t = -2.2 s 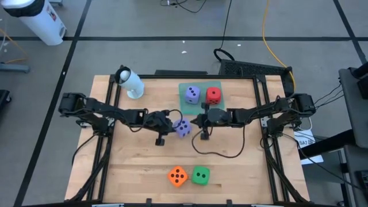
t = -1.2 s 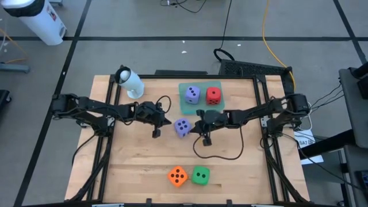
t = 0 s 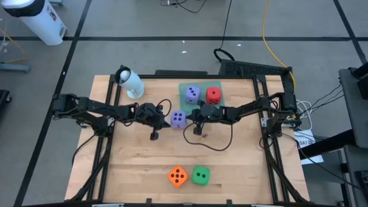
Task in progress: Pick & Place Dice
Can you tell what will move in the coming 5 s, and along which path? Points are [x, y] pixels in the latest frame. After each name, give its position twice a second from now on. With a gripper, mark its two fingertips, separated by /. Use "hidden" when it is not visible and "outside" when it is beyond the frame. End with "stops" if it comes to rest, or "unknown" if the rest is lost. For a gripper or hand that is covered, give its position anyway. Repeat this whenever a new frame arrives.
purple foam die: [178, 119] [178, 119] [178, 120] [178, 119] [178, 118] [178, 116] [182, 115] [186, 110] [189, 102] [195, 98] [197, 98]
purple foam die: [192, 94] [192, 94] [192, 94] [192, 94] [192, 94] [193, 93] [194, 92] [194, 92] [194, 92] [196, 89] [197, 87]
robot's left gripper: [171, 127]/[171, 127] [169, 124]/[169, 124] [169, 121]/[169, 121] [172, 121]/[172, 121] [174, 124]/[174, 124] [174, 121]/[174, 121] [179, 111]/[179, 111] [181, 107]/[181, 107] [183, 97]/[183, 97] [186, 101]/[186, 101] [185, 102]/[185, 102]
robot's right gripper: [186, 117]/[186, 117] [188, 118]/[188, 118] [186, 118]/[186, 118] [187, 119]/[187, 119] [184, 116]/[184, 116] [182, 116]/[182, 116] [182, 122]/[182, 122] [183, 116]/[183, 116] [185, 105]/[185, 105] [190, 98]/[190, 98] [189, 102]/[189, 102]

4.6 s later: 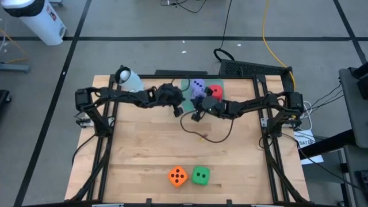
green foam die: [201, 175] [201, 175] [201, 175] [201, 175] [201, 175] [201, 175] [201, 175] [201, 175] [201, 175] [200, 175] [196, 166]
robot's left gripper: [186, 100]/[186, 100] [184, 103]/[184, 103] [166, 108]/[166, 108] [157, 110]/[157, 110] [154, 112]/[154, 112] stops
robot's right gripper: [191, 99]/[191, 99] [189, 103]/[189, 103] [203, 111]/[203, 111] [210, 116]/[210, 116] [214, 116]/[214, 116] [213, 118]/[213, 118] [213, 117]/[213, 117] [210, 125]/[210, 125] [212, 163]/[212, 163] [207, 188]/[207, 188] [202, 175]/[202, 175]

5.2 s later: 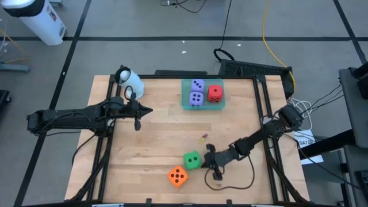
green foam die: [193, 160] [185, 155] [181, 153] [181, 153] [181, 153] [181, 153] [178, 148] [176, 144] [173, 140] [171, 136] [170, 135]
robot's left gripper: [153, 109]/[153, 110] [153, 109]/[153, 110] [153, 109]/[153, 110] [153, 109]/[153, 110] [153, 109]/[153, 110] [153, 110]/[153, 111] [153, 110]/[153, 111] [153, 110]/[153, 111] [153, 110]/[153, 111] [154, 107]/[154, 108] [151, 95]/[151, 95]
robot's right gripper: [200, 167]/[200, 167] [194, 155]/[194, 155] [188, 135]/[188, 135] [193, 122]/[193, 122] [195, 124]/[195, 124] [196, 137]/[196, 137] [188, 159]/[188, 159] [183, 162]/[183, 162] [178, 142]/[178, 142] [177, 133]/[177, 133] [183, 135]/[183, 135]

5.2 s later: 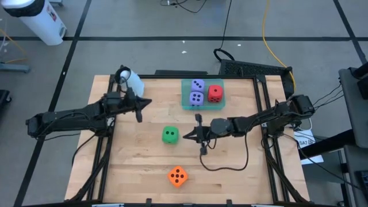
green foam die: [170, 135] [170, 135] [170, 135] [170, 135] [170, 135] [170, 135] [170, 135] [169, 135] [168, 135] [165, 132] [172, 120]
robot's left gripper: [152, 100]/[152, 101] [152, 111]/[152, 112] [153, 118]/[153, 119] [153, 118]/[153, 119] [152, 119]/[152, 119] [151, 120]/[151, 120] [151, 120]/[151, 121] [151, 120]/[151, 120] [151, 119]/[151, 119] [153, 113]/[153, 114] [152, 111]/[152, 112]
robot's right gripper: [183, 136]/[183, 136] [186, 124]/[186, 122] [186, 127]/[187, 120] [180, 129]/[181, 117] [170, 140]/[171, 123] [167, 139]/[169, 123] [169, 139]/[171, 124] [170, 141]/[171, 126] [168, 141]/[169, 126] [165, 139]/[165, 125] [167, 131]/[167, 116]

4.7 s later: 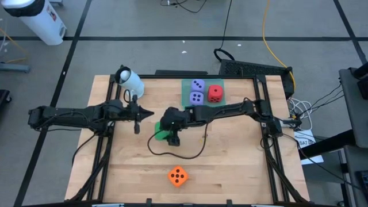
green foam die: [163, 131] [178, 113] [190, 107] [202, 100] [214, 94] [214, 96] [212, 95] [210, 94] [212, 92] [214, 88] [215, 87]
robot's left gripper: [154, 113]/[154, 113] [149, 108]/[150, 109] stops
robot's right gripper: [164, 137]/[164, 124] [178, 121]/[180, 106] [208, 100]/[216, 90] [211, 98]/[220, 90] [210, 100]/[220, 91] [210, 104]/[219, 93] [210, 105]/[218, 93] [207, 101]/[215, 89] [204, 98]/[212, 86] [212, 92]/[221, 82] [215, 97]/[224, 87]

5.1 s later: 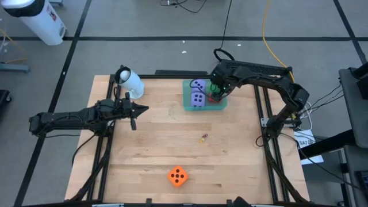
robot's left gripper: [148, 107]/[149, 108] [148, 107]/[149, 108] [148, 107]/[149, 108] [148, 107]/[149, 108] [148, 107]/[149, 108] [148, 107]/[149, 108] [148, 107]/[149, 108] [147, 102]/[148, 103] [147, 100]/[147, 101] [151, 103]/[151, 104] [158, 113]/[158, 114]
robot's right gripper: [215, 97]/[223, 87] [214, 94]/[222, 85] [213, 90]/[222, 80] [210, 86]/[219, 75] [215, 80]/[221, 65] [222, 101]/[226, 86] [221, 108]/[225, 94] [221, 111]/[222, 105] [222, 111]/[223, 110] stops

